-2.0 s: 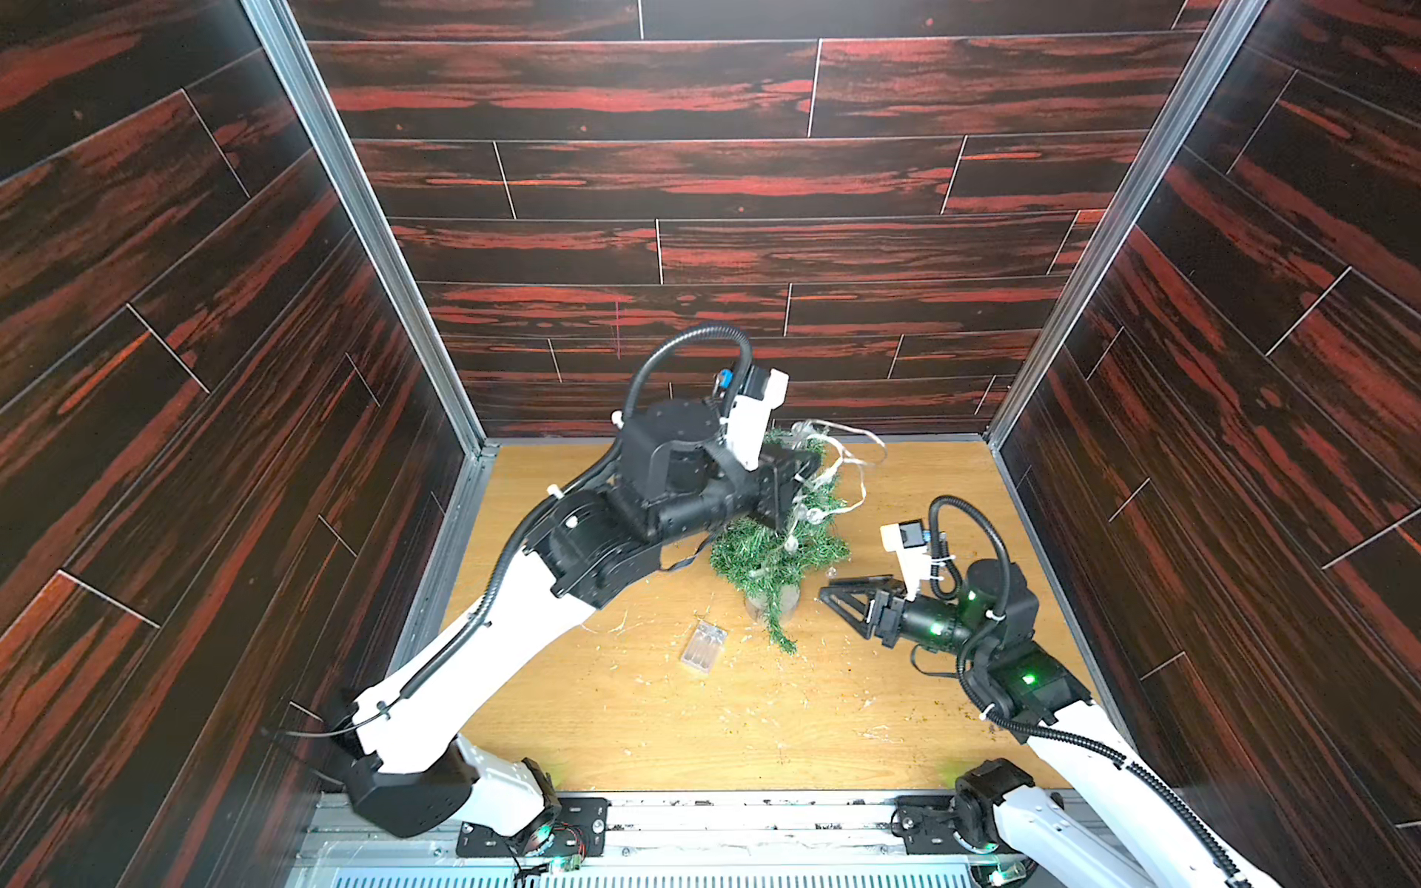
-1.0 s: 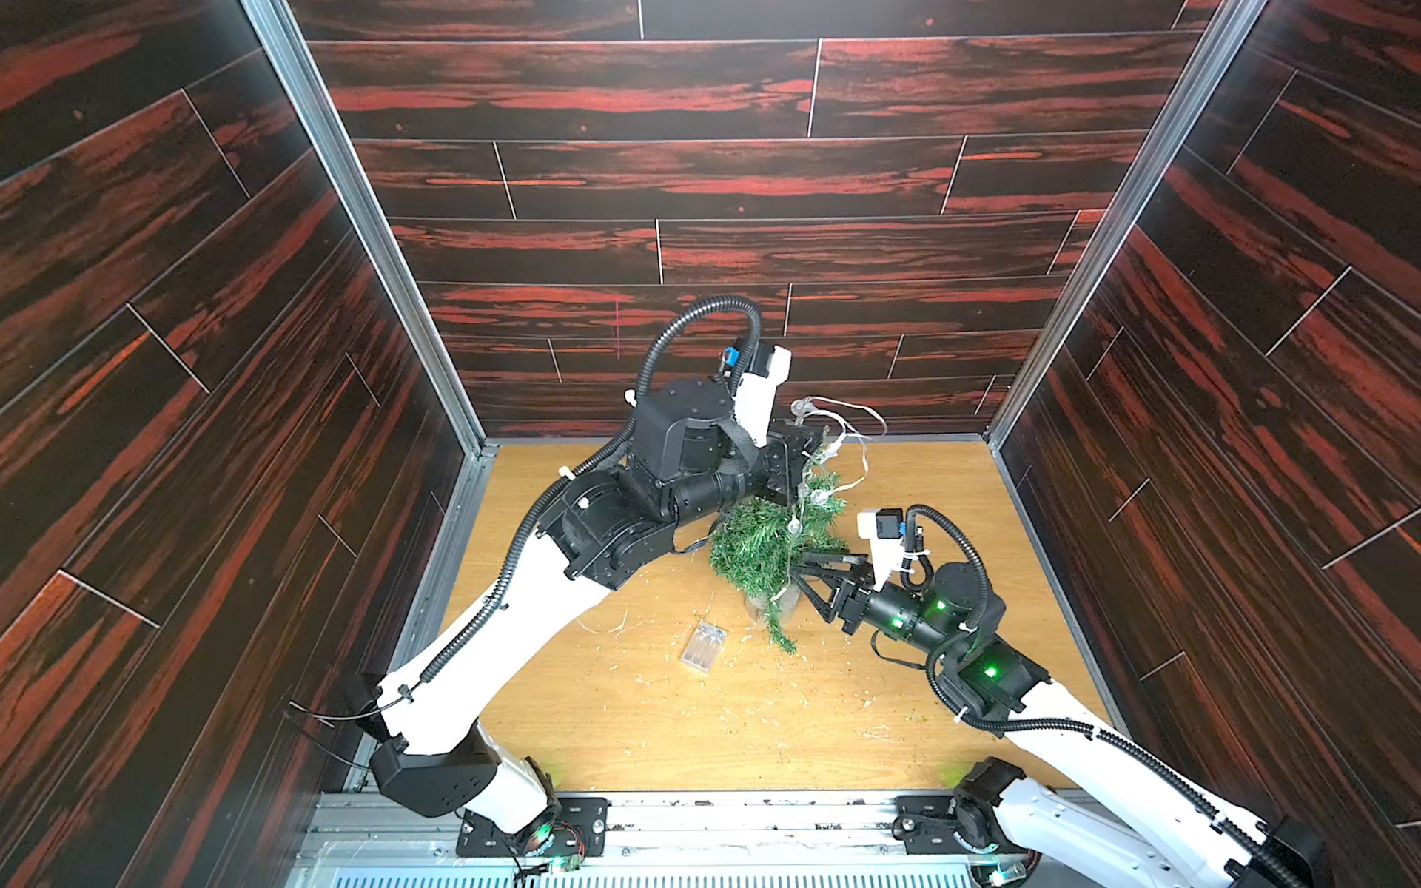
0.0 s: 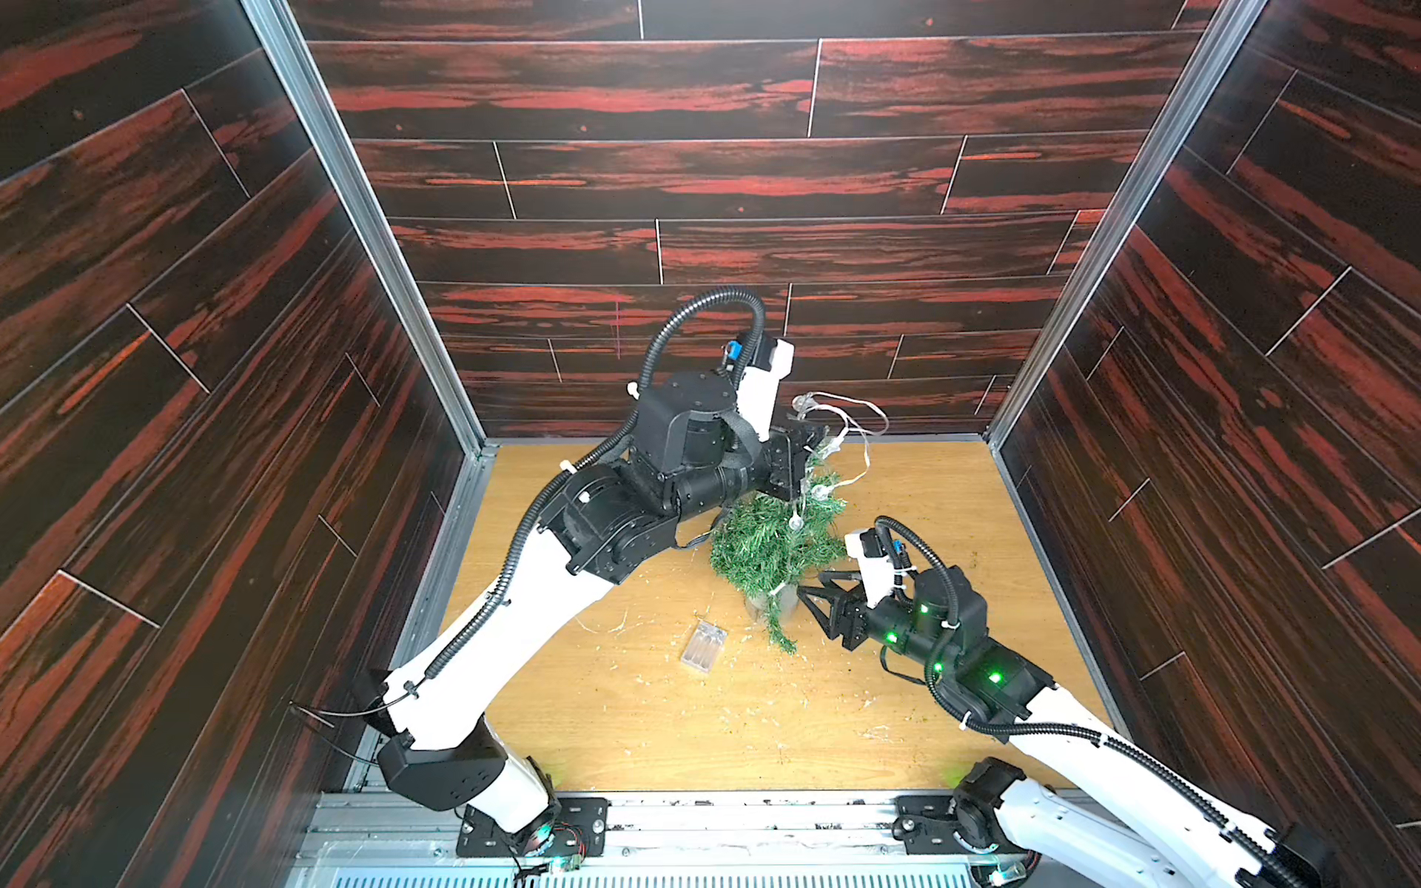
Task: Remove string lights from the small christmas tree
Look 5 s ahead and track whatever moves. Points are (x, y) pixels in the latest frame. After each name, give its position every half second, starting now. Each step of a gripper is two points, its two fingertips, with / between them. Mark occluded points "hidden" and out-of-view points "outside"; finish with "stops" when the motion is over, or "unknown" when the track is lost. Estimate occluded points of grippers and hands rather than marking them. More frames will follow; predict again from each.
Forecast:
string lights with battery box: (806, 480) (808, 480) (813, 480) (859, 488) (859, 471) (855, 471) (825, 424) (768, 379) (742, 440) (726, 454) (738, 458)
robot's left gripper: (822, 431)/(822, 432) (827, 431)/(827, 431) (830, 431)/(831, 431) (870, 443)/(871, 443) (866, 423)/(866, 423) (860, 431)/(861, 431) (834, 362)/(835, 362) (749, 290)/(750, 290) (709, 376)/(709, 376) (692, 428)/(692, 428) (727, 426)/(733, 425)
robot's right gripper: (797, 591)/(818, 578) (816, 570)/(826, 565) (852, 556)/(852, 556) (924, 520)/(924, 520) (888, 442)/(888, 442) (888, 455)/(888, 455) (871, 375)/(871, 375) (829, 349)/(829, 349) (797, 376)/(797, 376) (782, 357)/(782, 357) (766, 362)/(766, 362)

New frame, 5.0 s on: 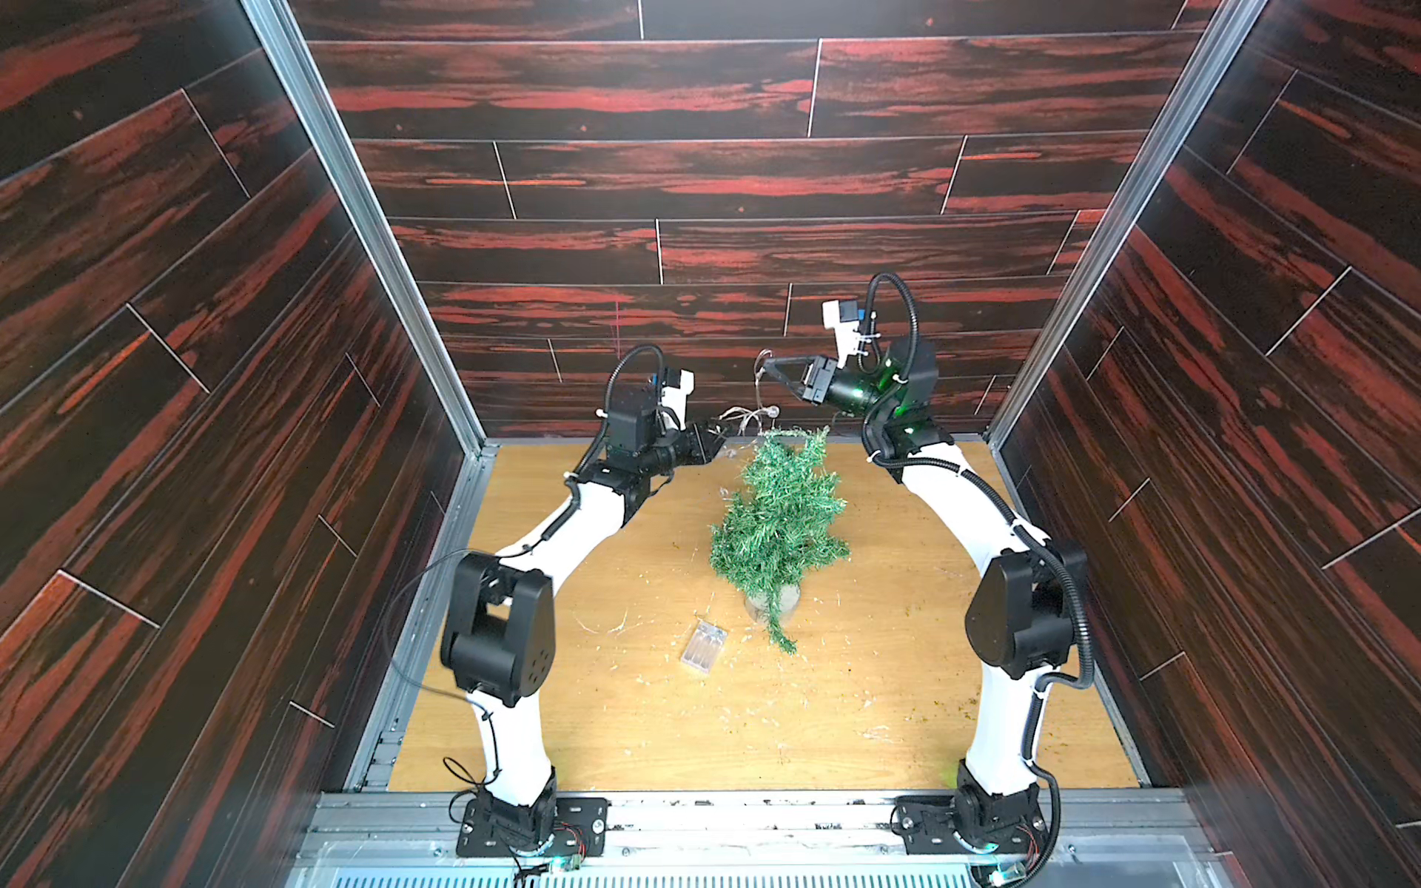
string lights with battery box: (737, 457) (753, 462) (753, 471) (743, 478) (740, 477) (742, 471) (734, 474) (683, 494) (652, 508) (618, 518) (600, 549)
robot's left gripper: (725, 426)/(731, 425) (750, 424)/(758, 422) (753, 440)/(764, 438) (744, 450)/(757, 448) (742, 457)/(757, 454) (763, 430)/(775, 427) (763, 441)/(764, 441) (686, 432)/(687, 432) (620, 437)/(621, 437) (550, 441)/(550, 440) (535, 452)/(536, 452)
robot's right gripper: (766, 362)/(766, 362) (764, 365)/(764, 365) (766, 371)/(766, 371) (757, 372)/(757, 372) (755, 369)/(755, 369) (753, 371)/(753, 371) (752, 374)/(754, 375) (782, 393)/(790, 398) (841, 433)/(857, 440) (845, 549)/(862, 557) (832, 590)/(846, 599)

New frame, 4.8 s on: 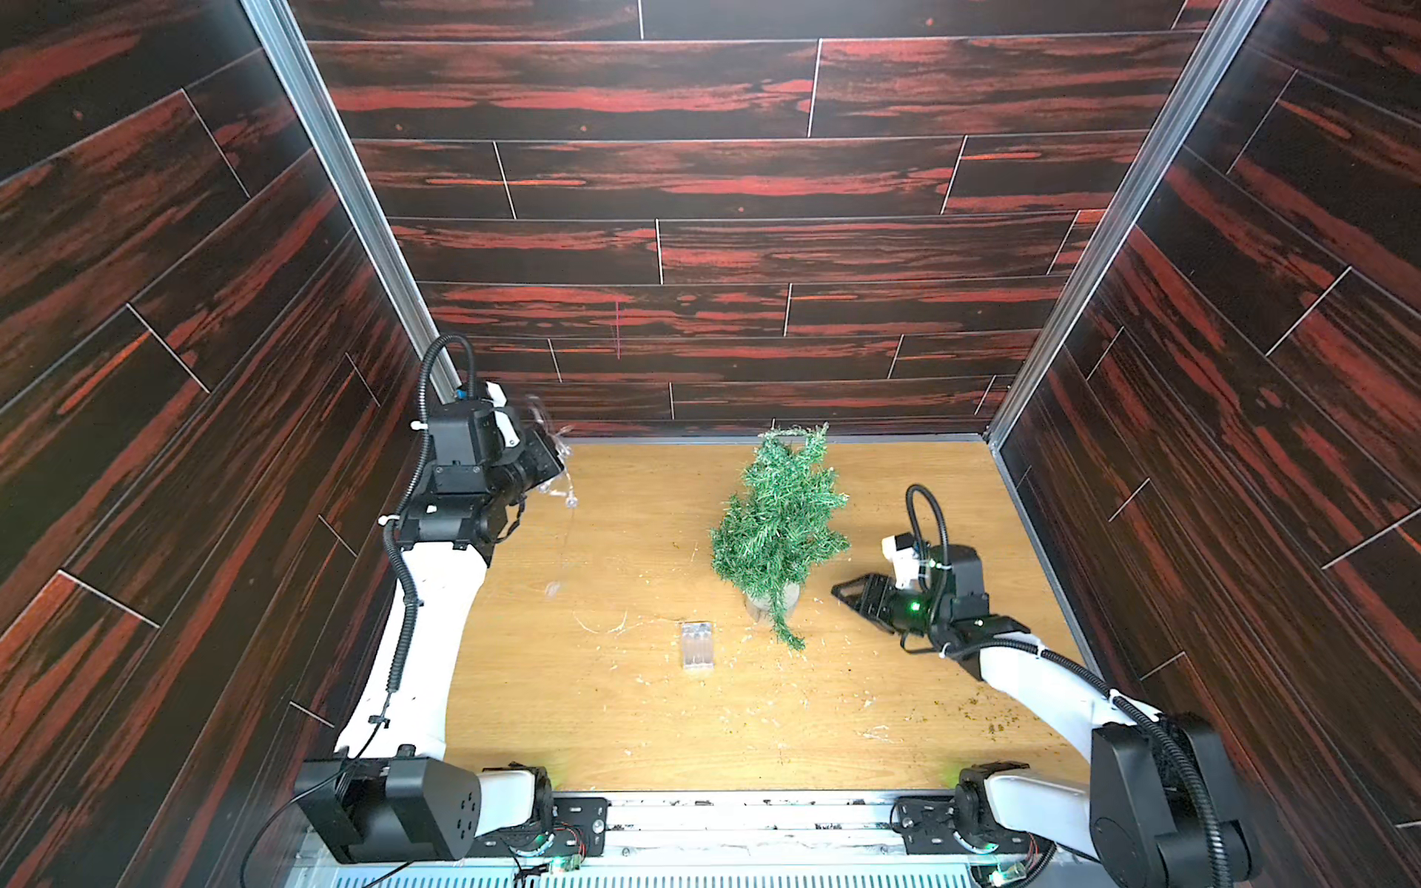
string lights with battery box: (584, 528) (623, 580) (654, 618) (664, 629) stops
robot's left gripper: (549, 442)/(549, 442) (570, 520)/(570, 519) (634, 590)/(635, 590) (619, 610)/(636, 605) (599, 604)/(629, 601) (629, 609)/(651, 610) (618, 626)/(640, 625) (622, 632)/(643, 630) (635, 651)/(650, 649) stops
robot's right gripper: (833, 590)/(846, 600) (835, 589)/(849, 598) (837, 601)/(851, 610) (838, 603)/(853, 612) (840, 607)/(856, 615) (843, 606)/(857, 612) (789, 673)/(800, 667) (699, 658)/(712, 646) (663, 638)/(677, 625) (649, 628)/(661, 617) (642, 630)/(654, 620)

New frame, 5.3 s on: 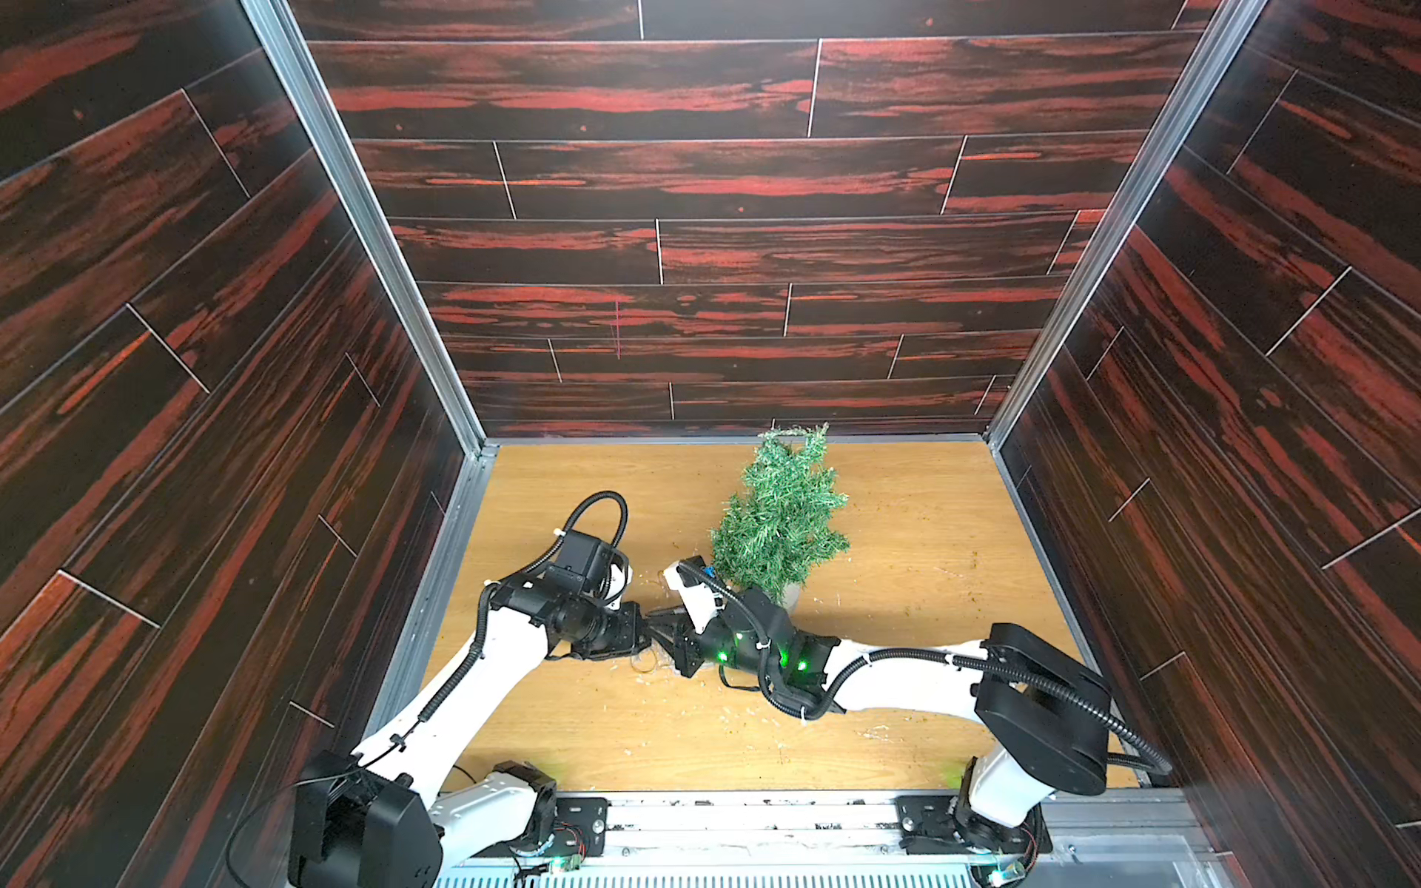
robot's left gripper: (635, 646)/(650, 644) (631, 648)/(649, 646) (615, 636)/(637, 634) (620, 629)/(639, 626) (644, 637)/(661, 635) (622, 612)/(645, 610) (609, 603)/(655, 588) (573, 594)/(616, 580) (553, 593)/(598, 577) (564, 554)/(605, 535) (549, 565)/(600, 540)
robot's right gripper: (642, 623)/(647, 619) (635, 595)/(635, 595) (643, 593)/(643, 593) (644, 594)/(644, 594) (643, 569)/(643, 569) (649, 577)/(649, 577) (665, 573)/(665, 573) (658, 574)/(658, 574) (641, 596)/(660, 585) (733, 574)/(759, 556) (896, 584)/(939, 579)

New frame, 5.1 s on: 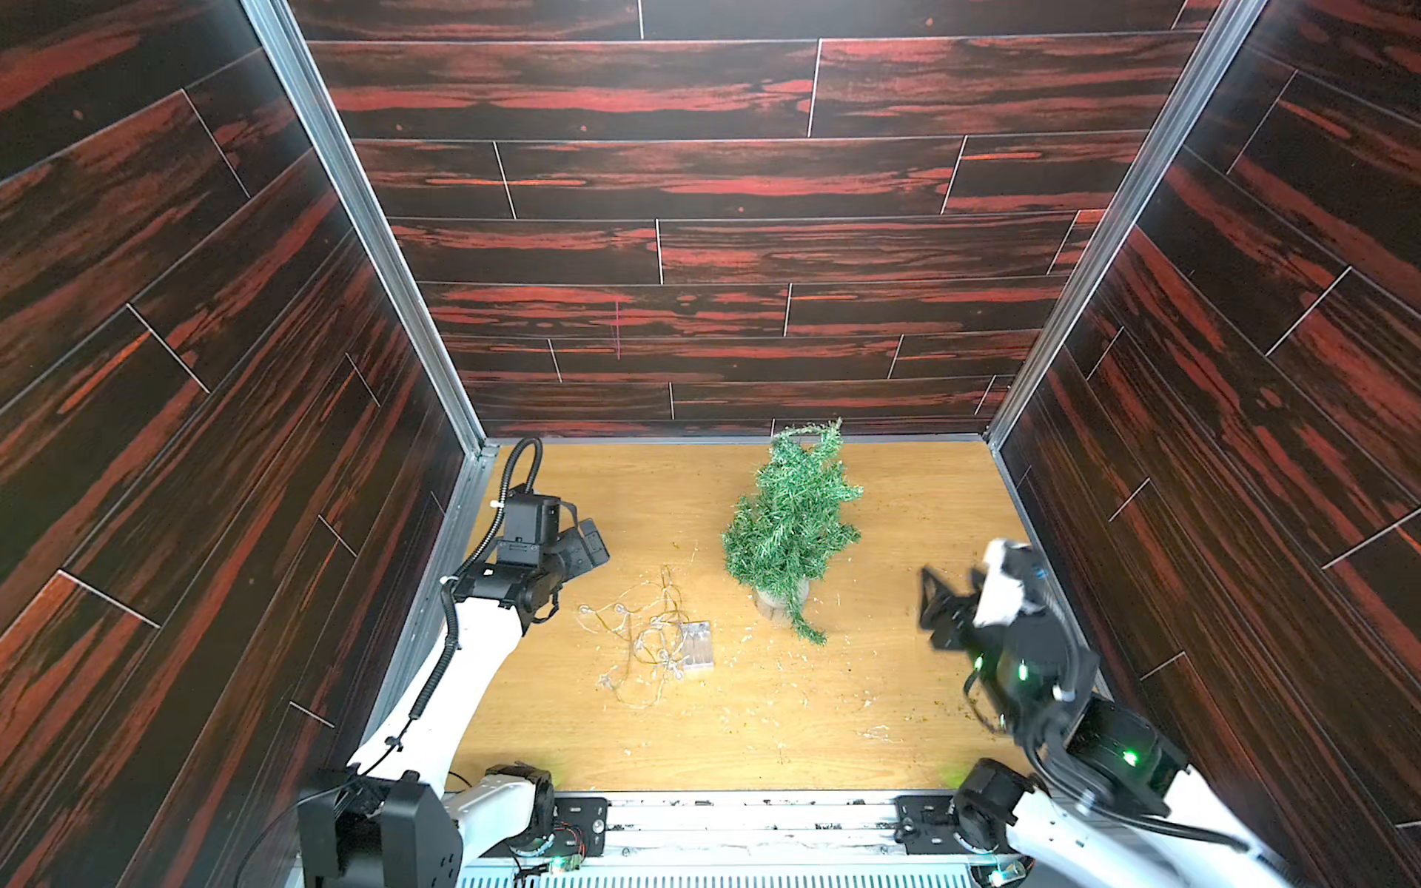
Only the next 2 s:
robot's left gripper: (543, 563)/(595, 538) (515, 570)/(570, 549) (521, 560)/(577, 550) (515, 568)/(568, 557) (511, 568)/(564, 555)
robot's right gripper: (920, 569)/(966, 572) (954, 542)/(988, 567) (928, 563)/(976, 575) (928, 547)/(982, 558) (929, 544)/(984, 555)

